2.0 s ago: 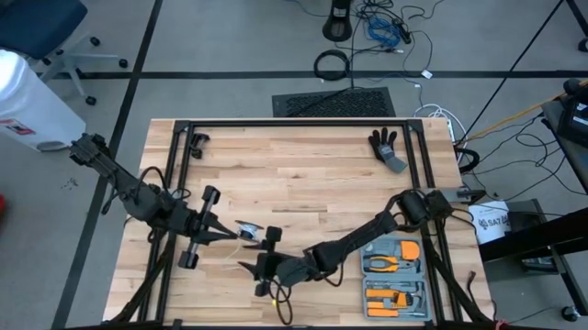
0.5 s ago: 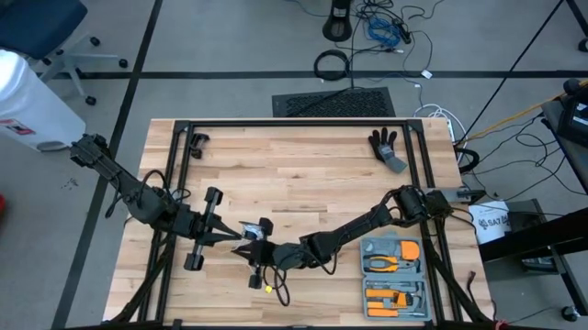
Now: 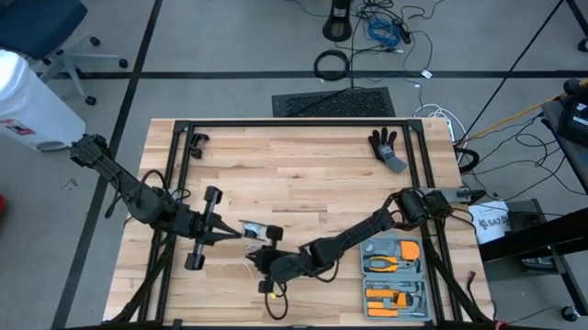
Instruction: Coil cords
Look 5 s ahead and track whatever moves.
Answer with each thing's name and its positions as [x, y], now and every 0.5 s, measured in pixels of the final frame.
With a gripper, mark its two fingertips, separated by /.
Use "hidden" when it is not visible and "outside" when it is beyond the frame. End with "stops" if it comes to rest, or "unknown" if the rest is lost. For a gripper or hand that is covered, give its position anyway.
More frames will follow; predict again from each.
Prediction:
wire spool: [253, 230] [231, 208] [229, 204] [236, 210] [238, 213] [239, 214] [238, 214] [230, 203] [220, 189] [217, 184] [241, 208]
thin white cord: [238, 262] [235, 256] [239, 257] [242, 261] [242, 262] [242, 262] [262, 252] [271, 247] [275, 244] [280, 243] [278, 248]
robot's left gripper: [241, 236]/[241, 236] [224, 219]/[224, 219] [216, 212]/[216, 212] [225, 220]/[225, 220] [227, 222]/[227, 222] [228, 222]/[228, 223] [227, 222]/[227, 223] [209, 213]/[209, 213] [174, 174]/[174, 174] [209, 195]/[209, 195] [230, 216]/[230, 216]
robot's right gripper: [247, 255]/[247, 255] [276, 253]/[276, 253] [265, 252]/[265, 251] [248, 262]/[252, 247] [238, 261]/[241, 247] [242, 249]/[242, 248] [284, 248]/[284, 248] [318, 236]/[318, 236] [338, 248]/[338, 248] [330, 244]/[331, 241] [304, 245]/[307, 235]

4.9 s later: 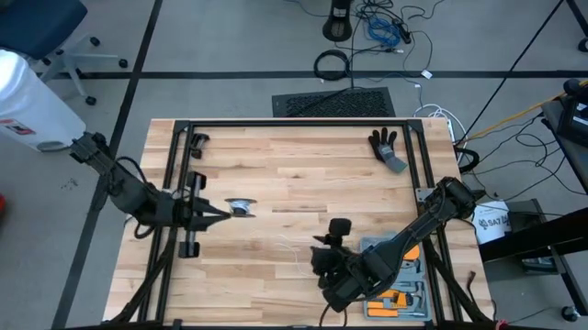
wire spool: [241, 208] [239, 225] [234, 260] [232, 264] [229, 268] [227, 272] [233, 268] [239, 264] [245, 264] [251, 279] [252, 283]
thin white cord: [288, 249] [259, 248] [256, 254] [258, 258] [259, 262] [260, 267] [267, 277] [274, 288] [279, 293] [280, 276] [276, 276]
robot's left gripper: [230, 216]/[230, 216] [234, 228]/[234, 228] [221, 263]/[221, 263] [214, 272]/[214, 272] [209, 278]/[209, 278] [213, 275]/[213, 275] [223, 259]/[223, 259] [228, 252]/[228, 252] [235, 269]/[235, 269] [244, 278]/[244, 278] [240, 283]/[240, 283]
robot's right gripper: [312, 245]/[314, 236] [259, 255]/[260, 244] [249, 264]/[248, 253] [243, 269]/[243, 258] [244, 266]/[243, 259] [260, 271]/[260, 271] [273, 294]/[273, 294] [273, 313]/[273, 313] [270, 314]/[270, 314] [265, 276]/[265, 276] [266, 258]/[266, 258]

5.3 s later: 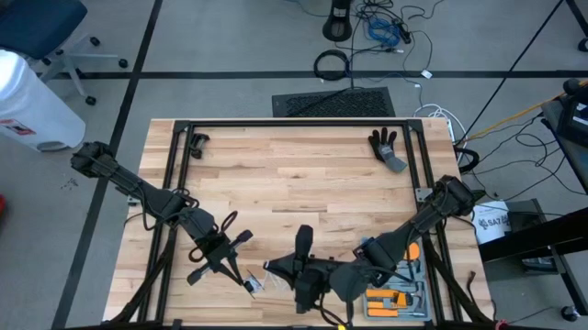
wire spool: [252, 284] [252, 284] [250, 290] [242, 300] [238, 303] [236, 304] [236, 304] [233, 304] [241, 285] [242, 275] [242, 273]
thin white cord: [274, 277] [271, 274] [257, 270] [257, 274] [257, 278] [247, 280] [243, 277] [243, 278] [258, 276] [265, 270] [261, 264]
robot's left gripper: [241, 284]/[241, 284] [241, 285]/[241, 285] [240, 288]/[239, 288] [230, 298]/[230, 298] [224, 301]/[224, 301] [222, 302]/[222, 302] [222, 303]/[222, 303] [220, 302]/[219, 302] [226, 286]/[226, 286] [229, 275]/[229, 275] [228, 273]/[228, 273]
robot's right gripper: [264, 264]/[264, 264] [256, 261]/[256, 261] [245, 252]/[245, 252] [249, 254]/[249, 254] [249, 262]/[249, 262] [235, 260]/[235, 260] [230, 254]/[230, 254] [232, 259]/[232, 259] [247, 262]/[247, 262] [262, 257]/[262, 251] [266, 268]/[266, 254]

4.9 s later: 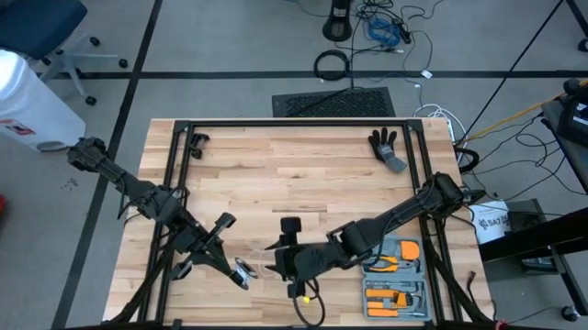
wire spool: [243, 273] [239, 271] [226, 268] [206, 260] [210, 260] [217, 263] [218, 263] [219, 264] [219, 264] [221, 265] [224, 267]
thin white cord: [262, 266] [257, 258] [260, 256] [257, 254] [265, 260] [261, 261] [261, 256] [264, 251] [267, 246] [266, 248] [265, 252]
robot's left gripper: [229, 274]/[229, 275] [226, 272]/[226, 272] [225, 271]/[225, 271] [193, 259]/[193, 259] [199, 262]/[199, 262] [203, 262]/[203, 262] [205, 264]/[205, 264] stops
robot's right gripper: [266, 266]/[265, 251] [255, 263]/[256, 252] [265, 248]/[265, 247] [287, 249]/[287, 248] [299, 271]/[299, 267] [271, 271]/[271, 260] [239, 270]/[239, 258] [233, 275]/[233, 263] [232, 269]/[232, 267] [231, 272]/[232, 264] [236, 267]/[236, 266]

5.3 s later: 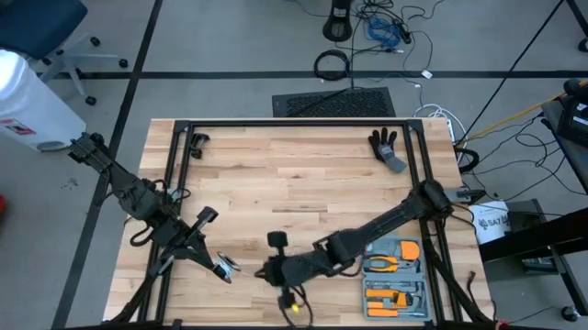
wire spool: [225, 268] [229, 266] [233, 265] [237, 276] [241, 285] [245, 287] [246, 290] [244, 293] [243, 284] [247, 274] [247, 263]
thin white cord: [264, 255] [266, 260] [265, 267] [263, 264] [261, 262] [261, 263] [255, 268] [253, 273] [257, 274] [265, 276] [268, 274]
robot's left gripper: [212, 268]/[212, 268] [218, 265]/[218, 265] [223, 265]/[222, 265] [227, 279]/[227, 280] [227, 288]/[227, 288] [231, 287]/[231, 287] [234, 291]/[234, 291] [231, 293]/[231, 293] [229, 285]/[229, 285] [238, 270]/[237, 270] [237, 264]/[236, 265]
robot's right gripper: [255, 274]/[255, 274] [270, 292]/[270, 292] [263, 293]/[263, 293] [255, 273]/[255, 273] [252, 257]/[252, 257] [245, 269]/[245, 269] [238, 264]/[238, 264] [238, 268]/[238, 268] [243, 273]/[243, 273] [249, 272]/[249, 272] [260, 267]/[260, 267]

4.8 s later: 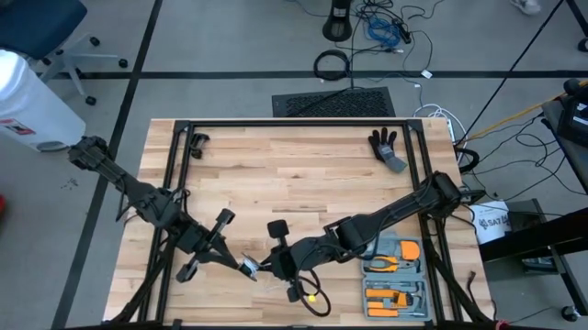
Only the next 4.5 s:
wire spool: [250, 268] [242, 256] [233, 244] [230, 241] [230, 240] [230, 240] [233, 244] [242, 241] [246, 251] [249, 260]
thin white cord: [270, 278] [266, 269] [261, 259] [259, 255] [261, 252] [264, 252] [266, 273] [274, 271] [274, 270] [272, 264]
robot's left gripper: [237, 267]/[237, 267] [233, 262]/[233, 262] [224, 248]/[224, 248] [218, 243]/[218, 243] [218, 243]/[218, 243] [219, 243]/[219, 243] [222, 247]/[222, 247] [232, 246]/[232, 246] [238, 249]/[237, 249] [239, 266]/[238, 266]
robot's right gripper: [257, 269]/[257, 269] [267, 270]/[266, 261] [261, 275]/[260, 264] [258, 278]/[258, 268] [250, 276]/[250, 266] [255, 272]/[255, 272] [281, 304]/[281, 304] [293, 297]/[293, 297] [288, 284]/[288, 284] [277, 262]/[277, 262]

